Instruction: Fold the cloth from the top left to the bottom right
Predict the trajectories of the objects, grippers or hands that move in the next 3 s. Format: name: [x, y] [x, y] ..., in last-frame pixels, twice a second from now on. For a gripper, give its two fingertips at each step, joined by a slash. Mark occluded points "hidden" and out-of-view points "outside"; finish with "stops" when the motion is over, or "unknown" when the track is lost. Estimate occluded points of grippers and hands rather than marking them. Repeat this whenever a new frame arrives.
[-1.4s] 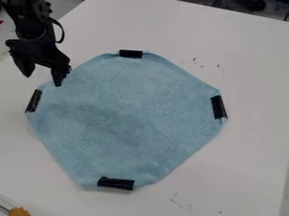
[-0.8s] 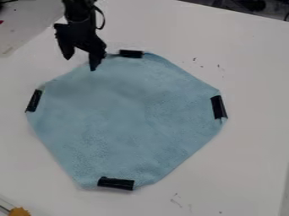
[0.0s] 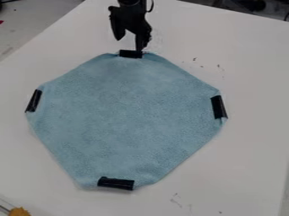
blue cloth with black tape: [124, 119] [125, 117] [126, 117] [124, 117] [122, 118] [120, 126] [118, 129]
black robot gripper: [118, 40]/[139, 51] [125, 45]/[141, 55] [133, 51]/[142, 57] [129, 56]/[134, 58] [117, 59]/[122, 61] [100, 89]/[108, 91] [95, 117]/[116, 122]

